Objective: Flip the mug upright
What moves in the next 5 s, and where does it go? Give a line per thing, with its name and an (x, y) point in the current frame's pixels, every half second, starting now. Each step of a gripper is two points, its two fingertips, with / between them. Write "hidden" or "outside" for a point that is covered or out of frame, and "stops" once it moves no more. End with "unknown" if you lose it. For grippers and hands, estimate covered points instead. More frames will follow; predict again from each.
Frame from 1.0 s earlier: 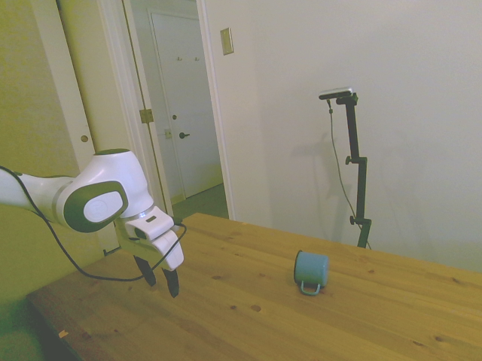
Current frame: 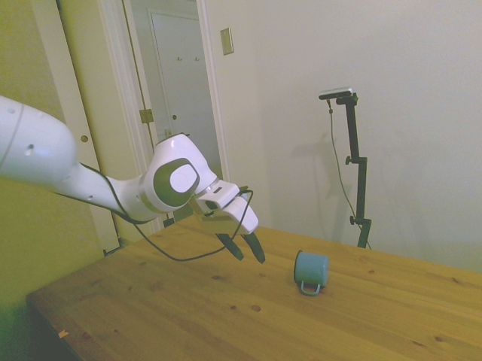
blue enamel mug: (311, 271) (311, 271) (311, 271) (311, 271) (311, 271) (311, 271) (312, 272) (319, 273) (281, 257) (248, 250) (230, 257)
gripper: (262, 260)/(243, 257) (293, 251)/(277, 256) (301, 246)/(288, 256) (311, 250)/(302, 262) (320, 252)/(312, 265) (321, 254)/(314, 266) (323, 259)/(319, 266) (321, 261)/(320, 262) (293, 246)/(293, 246) (257, 250)/(257, 250) (235, 255)/(235, 255)

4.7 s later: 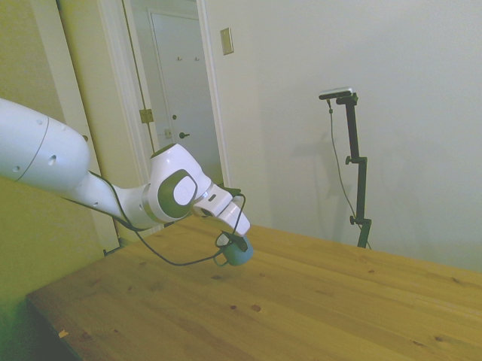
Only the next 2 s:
blue enamel mug: (235, 249) (226, 262) (219, 274) stops
gripper: (247, 247)/(247, 247) (231, 263)/(231, 263) (231, 275)/(231, 275) (234, 277)/(234, 277) (236, 266)/(231, 264)

